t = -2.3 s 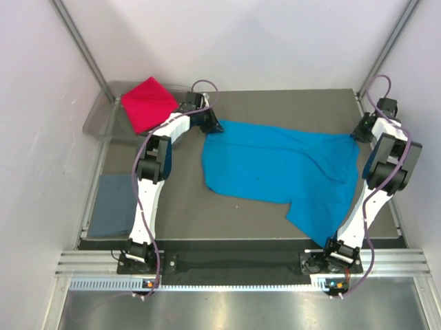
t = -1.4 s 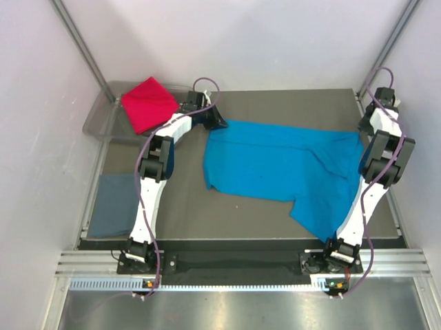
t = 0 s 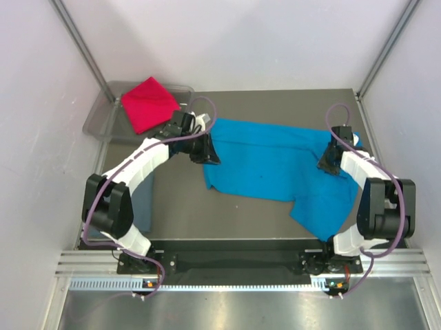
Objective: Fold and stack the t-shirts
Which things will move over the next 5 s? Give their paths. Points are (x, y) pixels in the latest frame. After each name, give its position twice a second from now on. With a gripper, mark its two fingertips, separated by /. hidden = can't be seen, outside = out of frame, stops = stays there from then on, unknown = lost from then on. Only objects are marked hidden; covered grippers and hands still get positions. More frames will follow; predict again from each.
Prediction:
robot's left gripper: (217, 163)/(220, 162) (213, 160)/(216, 160) (210, 159)/(213, 158) stops
robot's right gripper: (321, 168)/(325, 171) (323, 165)/(327, 167) (337, 154)/(342, 157) (333, 157)/(341, 161) (327, 160)/(330, 162) (331, 150)/(335, 152) (330, 144)/(341, 151) (328, 151)/(332, 155) (320, 159)/(325, 164) (321, 157)/(324, 160) (324, 159)/(324, 159)

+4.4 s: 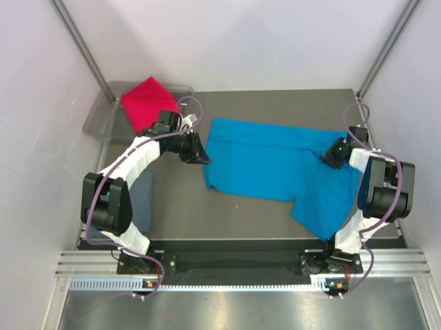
robot's right gripper: (321, 157)/(324, 161) (324, 159)/(324, 159) (321, 164)/(321, 164) (315, 169)/(315, 169) (312, 161)/(317, 173) (339, 132)/(357, 142) (351, 129)/(366, 136) (354, 137)/(364, 141) (360, 138)/(360, 138) (361, 130)/(372, 133) (342, 143)/(345, 144)

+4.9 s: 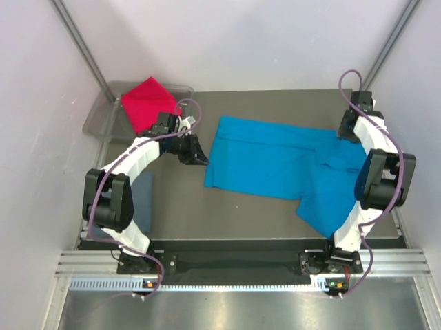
robot's left gripper: (207, 163)/(209, 162) (207, 162)/(209, 161) (205, 163)/(207, 163) (203, 163)/(205, 163) (204, 164)/(206, 163) (205, 160)/(207, 159) (206, 147)/(208, 146) (201, 147)/(203, 147) (190, 155)/(192, 154) (209, 136)/(213, 136) (218, 125)/(225, 126)
robot's right gripper: (344, 139)/(351, 142) (328, 156)/(328, 156) (315, 165)/(315, 165) (343, 156)/(355, 162) (355, 134)/(366, 138) (356, 137)/(366, 140) (361, 132)/(363, 132) (359, 113)/(374, 119) (357, 122)/(377, 129) (290, 125)/(308, 130) (298, 134)/(318, 140)

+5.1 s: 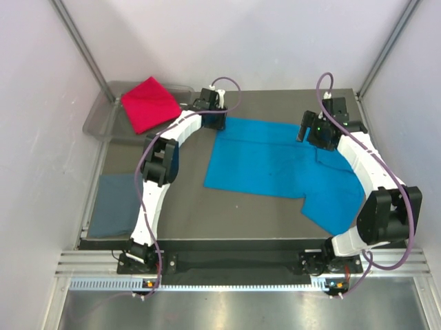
turquoise t-shirt: (296, 166) (296, 166) (296, 166) (294, 165) (284, 160) stops
robot's left gripper: (216, 127)/(224, 128) (217, 118)/(225, 119) (220, 120)/(224, 120) (219, 118)/(219, 118) (203, 115)/(208, 115) (206, 108)/(213, 107) (201, 146)/(207, 145) (189, 181)/(195, 175) (189, 182)/(194, 176) (191, 178)/(192, 176) (192, 177)/(192, 177)
robot's right gripper: (298, 139)/(318, 145) (299, 141)/(319, 147) (299, 141)/(319, 147) (299, 147)/(317, 153) (309, 151)/(326, 159) (327, 189)/(343, 200) (328, 196)/(345, 207) (326, 192)/(343, 203) (327, 191)/(344, 202) (329, 196)/(345, 208) (334, 206)/(344, 214)

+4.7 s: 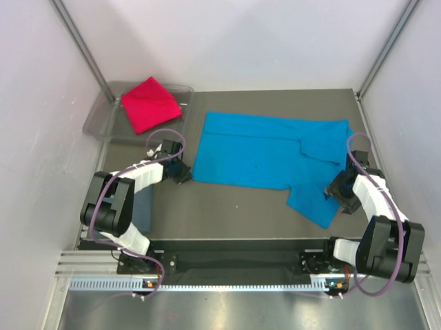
turquoise t-shirt: (281, 159) (281, 159) (281, 159) (277, 160) (274, 159) (275, 154) (276, 149) stops
robot's left gripper: (191, 177)/(191, 177) (192, 177)/(192, 177) (193, 177)/(193, 177) (188, 181)/(188, 181) (186, 177)/(186, 177) (190, 147)/(190, 147) (195, 144)/(195, 144) (198, 152)/(198, 152) stops
robot's right gripper: (330, 200)/(344, 211) (338, 209)/(345, 215) (338, 210)/(339, 211) (343, 206)/(343, 206) (347, 184)/(347, 184) (347, 154)/(347, 154) (342, 158)/(346, 162) (341, 185)/(347, 191) (340, 183)/(345, 187) (342, 186)/(343, 187) (346, 179)/(346, 179)

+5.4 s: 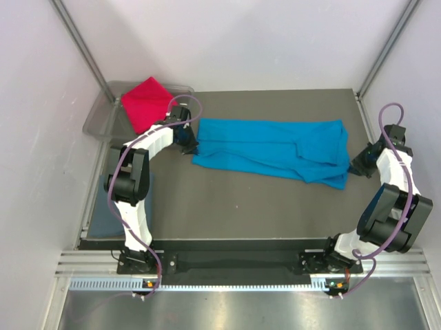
robot's left gripper: (197, 152)/(197, 152) (197, 151)/(197, 151) (194, 144)/(194, 144) (197, 137)/(197, 137) (197, 136)/(197, 136) (198, 134)/(198, 134) (197, 134)/(197, 134) (197, 133)/(198, 133) (190, 132)/(196, 129) (194, 141)/(203, 140) (193, 158)/(201, 156)
robot's right gripper: (349, 171)/(349, 171) (351, 147)/(351, 147) (345, 140)/(345, 140) (343, 133)/(343, 133) (340, 127)/(340, 127) (340, 125)/(340, 125) (342, 128)/(342, 128) (344, 130)/(344, 130) (342, 133)/(342, 133) (339, 133)/(343, 138) (348, 163)/(354, 168)

